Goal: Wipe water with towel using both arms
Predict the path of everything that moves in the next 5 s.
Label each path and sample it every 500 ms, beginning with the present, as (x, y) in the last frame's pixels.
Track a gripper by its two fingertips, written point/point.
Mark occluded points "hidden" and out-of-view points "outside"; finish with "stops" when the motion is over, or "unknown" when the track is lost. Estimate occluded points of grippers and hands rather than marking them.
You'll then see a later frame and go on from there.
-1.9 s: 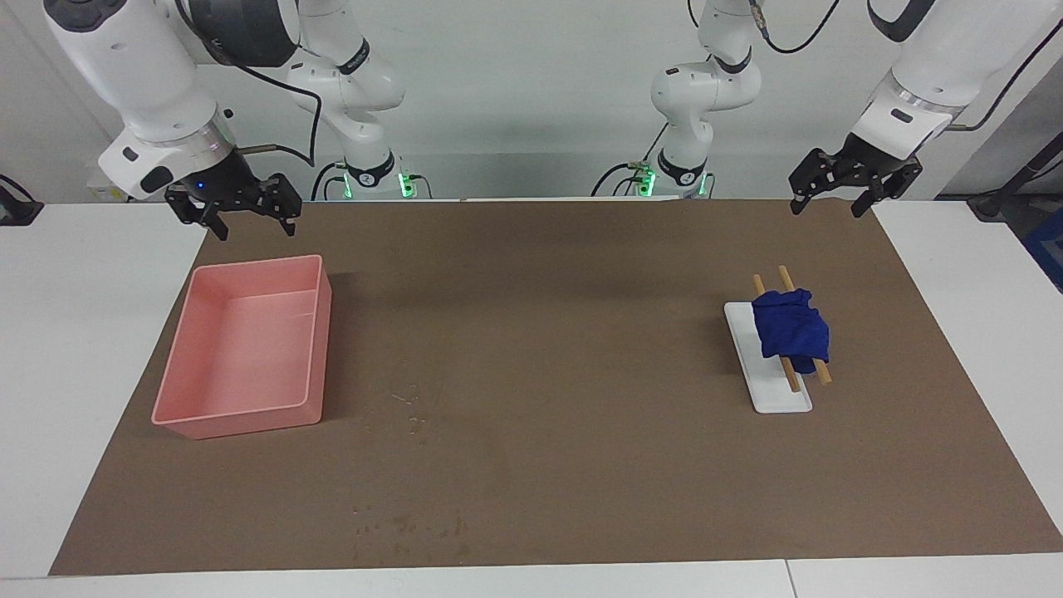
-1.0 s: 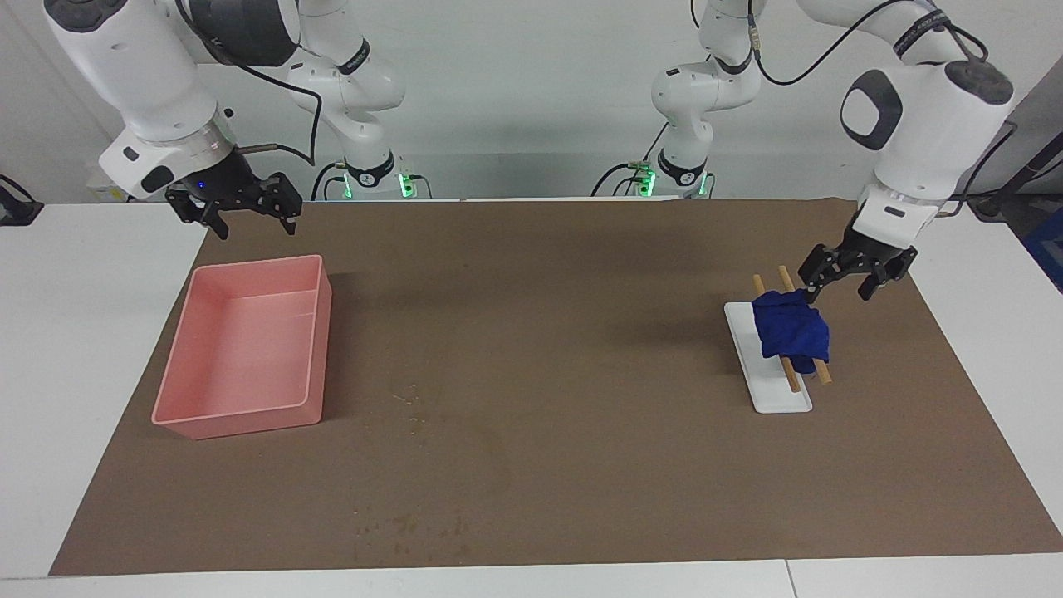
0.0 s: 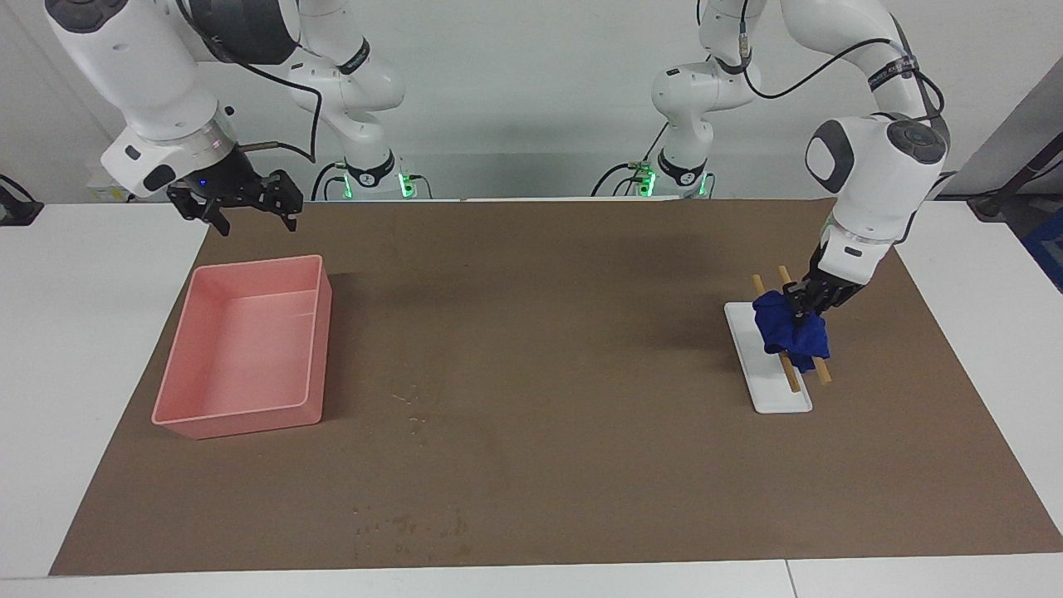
blue towel: (792, 329) (760, 300) (664, 275) (565, 247) (514, 233) (498, 226) (497, 228) (494, 233) (425, 234) (314, 274) (293, 300)
robot's left gripper: (799, 323)/(811, 321) (792, 293)/(799, 290) (680, 259)/(684, 256) (589, 236)/(593, 233) (535, 222)/(540, 219) (512, 214)/(517, 212) (499, 219)/(503, 217) (500, 220)/(504, 218) (491, 220)/(500, 215) (550, 243)/(580, 233) (650, 266)/(697, 259)
robot's right gripper: (228, 230)/(290, 226) (227, 221)/(290, 217) (226, 216)/(288, 213) (248, 217)/(307, 211) (386, 225)/(424, 229) (468, 218)/(473, 248) (502, 222)/(508, 256) (505, 239)/(510, 250) (437, 243)/(443, 244) (305, 268)/(314, 266) (285, 293)/(294, 290)

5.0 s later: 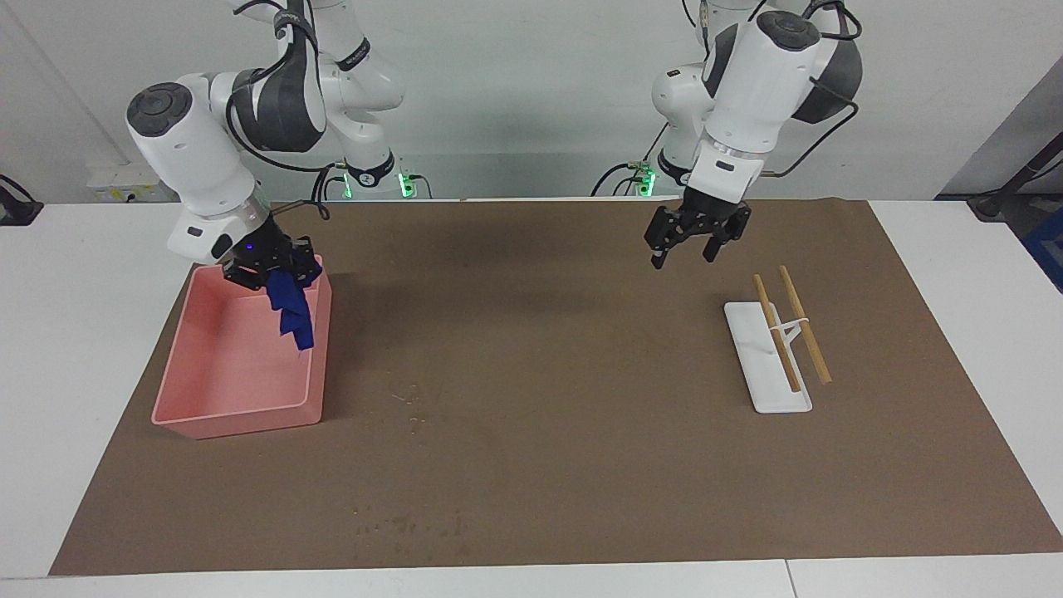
blue towel: (292, 302) (354, 340) (377, 382) (400, 418) (425, 458) (434, 479) (431, 472) (421, 420) (399, 354) (386, 338) (406, 373)
robot's left gripper: (659, 266)/(707, 259) (743, 230)/(801, 230) (773, 230)/(831, 233) (775, 231)/(834, 234) (778, 223)/(837, 226) (770, 217)/(827, 222) (775, 219)/(832, 224) stops
robot's right gripper: (287, 293)/(296, 290) (352, 334)/(360, 332) (365, 376)/(373, 374) (402, 408)/(409, 406) (428, 449)/(436, 447) (433, 472)/(441, 469) (424, 467)/(432, 464) (413, 413)/(420, 410) (387, 339)/(395, 336) (375, 327)/(383, 325) (391, 369)/(398, 368)

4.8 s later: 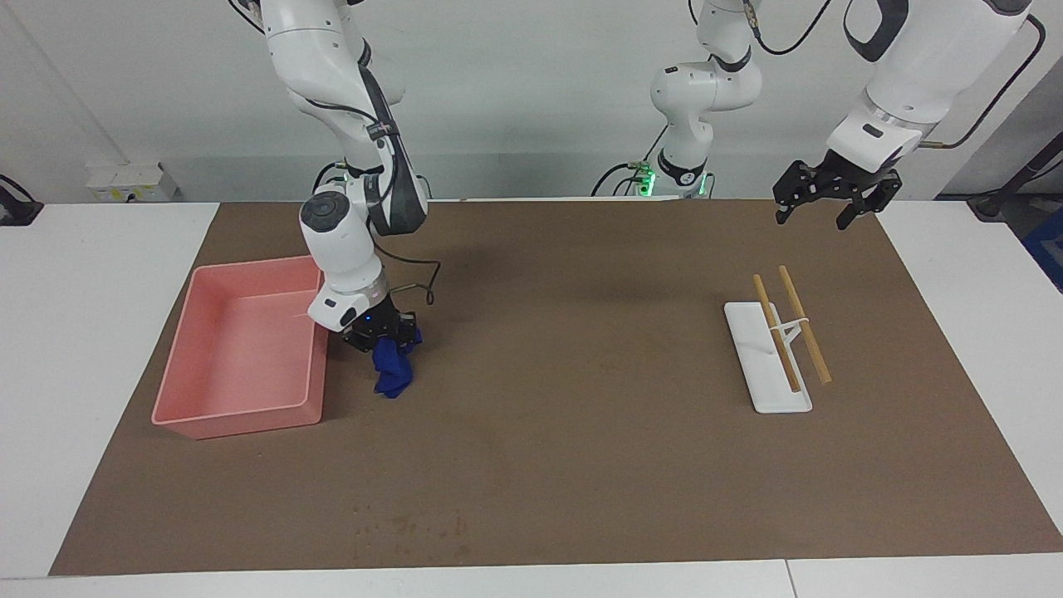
blue towel: (394, 362) (430, 396) (448, 421) (357, 382) (247, 348) (225, 357) (254, 372) stops
robot's right gripper: (388, 358)/(396, 356) (413, 403)/(421, 401) (457, 415)/(464, 413) (343, 380)/(351, 377) (236, 317)/(246, 313) (208, 352)/(220, 348) (198, 353)/(241, 342) (195, 300)/(260, 287) (218, 244)/(281, 232) (218, 240)/(280, 228) (241, 216)/(302, 205)

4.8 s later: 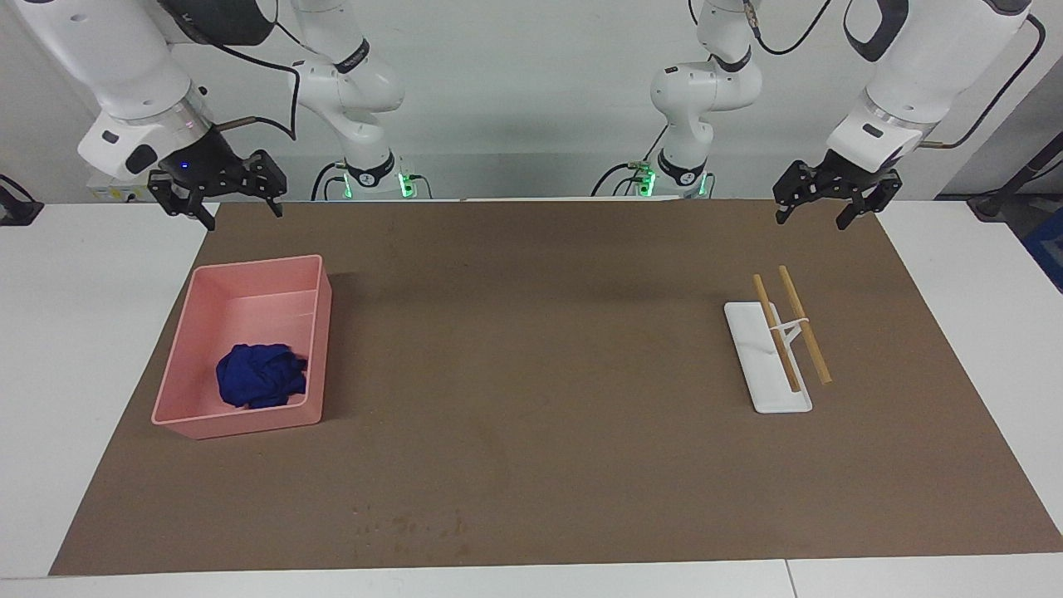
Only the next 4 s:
robot's right gripper: (214, 224)/(277, 212) (255, 225)/(316, 216) (234, 237)/(296, 228) (236, 246)/(298, 237) (226, 252)/(290, 243) stops

